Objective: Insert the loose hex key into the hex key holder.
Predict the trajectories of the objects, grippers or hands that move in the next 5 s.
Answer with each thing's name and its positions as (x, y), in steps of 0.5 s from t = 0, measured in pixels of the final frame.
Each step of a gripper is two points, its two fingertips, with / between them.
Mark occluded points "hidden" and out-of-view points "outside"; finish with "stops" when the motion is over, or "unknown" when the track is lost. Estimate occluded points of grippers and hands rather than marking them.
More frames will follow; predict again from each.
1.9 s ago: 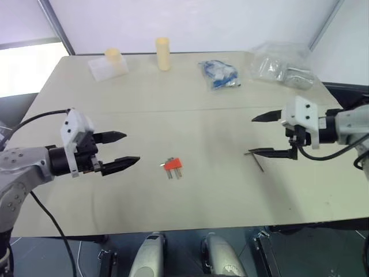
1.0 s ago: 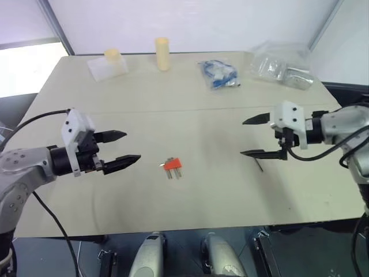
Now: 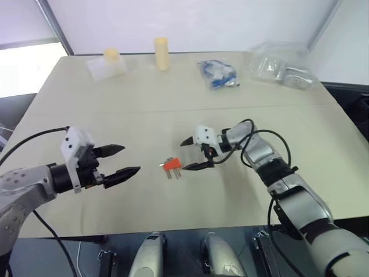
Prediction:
orange hex key holder with keys: (172, 166) (170, 166) (168, 166) (166, 167) (168, 148) (162, 120) (157, 110) (156, 113) (157, 114) (161, 117) (163, 122)
left gripper: (125, 147)/(141, 167) (122, 149)/(138, 169) (121, 149)/(138, 168) (120, 152)/(137, 171) (121, 146)/(138, 165) (135, 123)/(148, 141) (149, 104)/(160, 121) (152, 103)/(162, 119) (156, 109)/(159, 114) (161, 113)/(162, 116) (163, 118)/(164, 121)
right gripper: (180, 145)/(182, 168) (176, 147)/(179, 169) (172, 147)/(175, 170) (169, 156)/(173, 169) (172, 141)/(174, 150) (168, 113)/(169, 124) (164, 103)/(165, 114) (162, 104)/(163, 116) (162, 104)/(164, 117) (163, 100)/(166, 122) (186, 110)/(188, 133)

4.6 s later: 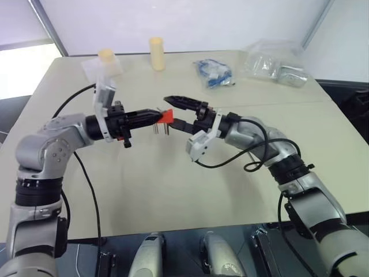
orange hex key holder with keys: (163, 118) (163, 123) (164, 128) (164, 132) (164, 131) (163, 131) (162, 125) (161, 106) (163, 105) (165, 102) (166, 101)
dark L-shaped hex key: (252, 159) (252, 159) (252, 159) (252, 159) (242, 151) (232, 142) (214, 101) (192, 64) (177, 68) (171, 74) (171, 77)
left gripper: (162, 114)/(163, 117) (163, 119)/(164, 122) (164, 124)/(164, 127) (164, 128)/(165, 131) (164, 127)/(164, 130) (163, 127)/(164, 130) (163, 122)/(163, 125) (161, 102)/(162, 105) (163, 101)/(164, 104) (165, 98)/(166, 101) (167, 97)/(167, 100)
right gripper: (163, 99)/(167, 123) (192, 112)/(193, 136) (221, 126)/(220, 149) (247, 138)/(244, 160) (237, 134)/(235, 149) (227, 130)/(226, 137) (214, 89)/(212, 92) (197, 47)/(193, 51) (179, 51)/(176, 55) (172, 55)/(169, 60) (171, 59)/(168, 63)

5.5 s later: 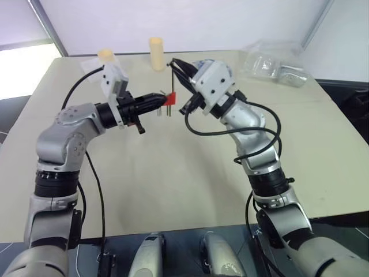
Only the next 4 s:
orange hex key holder with keys: (166, 101) (165, 99) (166, 98) (176, 115) (195, 134) (201, 152) (195, 152) (196, 152) (200, 152)
dark L-shaped hex key: (172, 77) (172, 77) (172, 100) (182, 116) (201, 136) (206, 153) (201, 153) (201, 152) (205, 152)
left gripper: (167, 97)/(167, 100) (166, 95)/(167, 98) (165, 93)/(165, 96) (175, 111)/(176, 113) (194, 130)/(195, 133) (201, 147)/(201, 149) (198, 145)/(197, 148) (170, 140)/(174, 147) (132, 136)/(147, 147)
right gripper: (173, 59)/(170, 63) (173, 59)/(170, 64) (180, 57)/(159, 88) (219, 71)/(198, 100) (227, 81)/(212, 117) (228, 84)/(212, 118) (227, 85)/(210, 119) (229, 100)/(217, 132) (235, 120)/(229, 150)

